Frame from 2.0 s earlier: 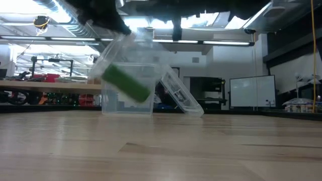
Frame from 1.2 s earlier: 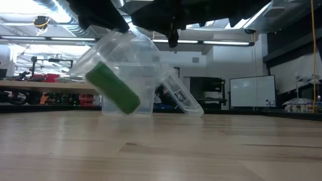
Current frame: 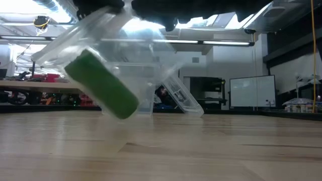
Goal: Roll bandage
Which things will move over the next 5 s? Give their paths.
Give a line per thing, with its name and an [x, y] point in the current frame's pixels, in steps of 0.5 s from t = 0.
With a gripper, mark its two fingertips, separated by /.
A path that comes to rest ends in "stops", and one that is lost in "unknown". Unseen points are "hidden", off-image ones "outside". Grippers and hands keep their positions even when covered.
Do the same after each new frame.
green bandage roll: [102, 84] [106, 78] [108, 74] [107, 73] [100, 79] [114, 92] [110, 91] [117, 94] [117, 94] [115, 94] [108, 92]
clear zip bag: [110, 60] [114, 56] [117, 52] [117, 51] [113, 57] [122, 69] [121, 70] [125, 72] [125, 72] [123, 72] [118, 72]
robot's left gripper: [123, 11]/[123, 10] [127, 2]/[126, 0] outside outside [134, 10]/[134, 3] [134, 25]/[134, 20] [130, 28]/[130, 27] [130, 27]/[130, 26] [128, 29]/[128, 29] [121, 32]/[121, 32] [98, 44]/[98, 43]
robot's right gripper: [132, 5]/[132, 13] outside/[131, 4] outside outside [130, 2]/[130, 2] [133, 20]/[133, 20] [131, 18]/[131, 18] [133, 22]/[133, 22] stops

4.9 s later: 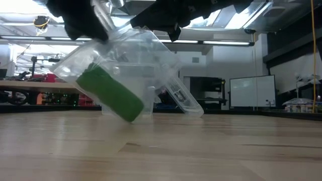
green bandage roll: [110, 93] [97, 88] [87, 84] [87, 83] [95, 86] [102, 84] [122, 75] [129, 74] [118, 83] [136, 39] [136, 33]
clear zip bag: [119, 72] [110, 70] [102, 67] [102, 67] [107, 67] [113, 63] [128, 52] [133, 50] [125, 59] [142, 23] [141, 22]
robot's left gripper: [102, 42]/[102, 42] [72, 45]/[72, 45] [22, 45]/[22, 44] [35, 42]/[31, 34] [69, 48]/[66, 35] [104, 44]/[104, 36] [119, 43]/[119, 41] [118, 42]/[118, 42] [108, 56]/[108, 56] [124, 20]/[124, 20] [128, 8]/[128, 8]
robot's right gripper: [133, 24]/[133, 24] [133, 23]/[133, 23] [133, 23]/[133, 23] [132, 16]/[132, 16] [132, 15]/[132, 15] [131, 14]/[131, 14] outside outside outside outside outside

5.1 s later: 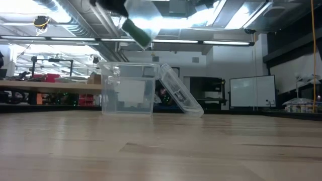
green bandage roll: [136, 33] [139, 71] [137, 94] [135, 100] [136, 104] [136, 107] stops
clear zip bag: [140, 23] [140, 57] [134, 83] [131, 90] [132, 93] stops
robot's left gripper: [127, 13]/[127, 13] [131, 52]/[131, 52] [126, 79]/[126, 79] [123, 79]/[126, 80] [128, 77]/[130, 80] [126, 66]/[129, 69] [140, 58]/[143, 60] [154, 47]/[157, 47] [148, 53]/[151, 52] [152, 52]/[154, 49] [159, 38]/[163, 30]
robot's right gripper: outside [186, 12]/[185, 13] [199, 36]/[199, 36] [209, 64]/[209, 64] [206, 87]/[207, 87] [202, 88]/[202, 88] [195, 80]/[196, 81] [184, 83]/[186, 86] [183, 83]/[186, 89] [184, 79]/[186, 86] [184, 79]/[186, 85]

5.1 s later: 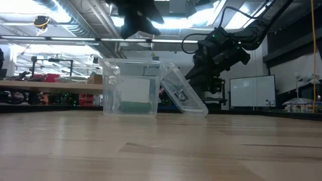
clear plastic lid: [183, 90] [183, 90] [183, 90] [183, 91] [184, 93] [191, 100] [193, 101] [195, 101] stops
robot's left gripper: [159, 34]/[162, 26] [151, 26]/[158, 18] [179, 77]/[188, 70] [175, 86]/[183, 81] [172, 86]/[178, 83] [178, 91]/[186, 86] [179, 93]/[190, 88] [178, 93]/[188, 89] stops
robot's right gripper: [184, 78]/[186, 85] [184, 80]/[186, 86] [188, 81]/[189, 87] [192, 89]/[194, 94] [192, 89]/[194, 94] [192, 89]/[194, 94] [197, 97]/[199, 100] [197, 88]/[199, 92] [226, 80]/[228, 83] [233, 79]/[237, 83] [236, 76]/[240, 81]

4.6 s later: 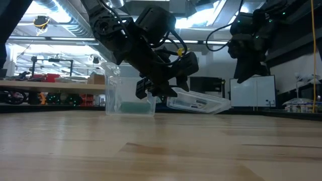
clear plastic lid: [197, 101] [198, 101] [198, 101] [198, 100] [197, 100] [195, 100] [192, 99] [190, 99] [190, 99] [189, 99] [186, 98]
robot's right gripper: [234, 79]/[237, 83] [238, 77]/[242, 82] [234, 98]/[241, 104] [247, 105]/[254, 109] [233, 102]/[239, 108] [227, 101]/[232, 108] [224, 101]/[229, 107] [218, 93]/[222, 100] [218, 92]/[222, 99] [214, 89]/[218, 96] [213, 91]/[217, 97]

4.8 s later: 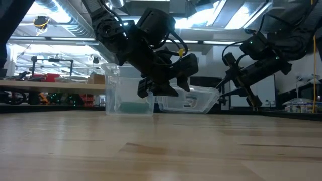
green bandage roll: [134, 107] [133, 107] [132, 107] [131, 107] [128, 107] [128, 107] [128, 107] [128, 107] [123, 107] [119, 107] [116, 106]
clear zip bag: [131, 96] [130, 96] [128, 96] [125, 96] [123, 96] [123, 96] [123, 96] [122, 96] [119, 96] [115, 96] [112, 96]
clear plastic box: [130, 89] [128, 89] [126, 89] [122, 89] [119, 89] [119, 89] [119, 89] [119, 89] [116, 89] [113, 89] [109, 89]
clear plastic lid: [187, 99] [184, 97] [181, 96] [176, 97] [173, 96] [173, 96] [173, 96] [172, 96] [169, 90] [166, 85] [165, 80]
robot's left gripper: [178, 93]/[188, 89] [177, 93]/[187, 89] [177, 93]/[187, 89] [177, 93]/[187, 89] [180, 87]/[190, 83] [178, 89]/[188, 85] [177, 89]/[187, 86] [178, 90]/[187, 87] [178, 91]/[188, 87] [184, 82]/[194, 78] [188, 36]/[197, 28]
robot's right gripper: [213, 90]/[217, 97] [213, 91]/[217, 97] [207, 81]/[210, 88] [198, 88]/[202, 95] [195, 86]/[198, 93] [195, 86]/[198, 92] [193, 84]/[197, 91] [192, 87]/[195, 94] [189, 85]/[190, 89] [186, 76]/[187, 79] [187, 69]/[188, 73]

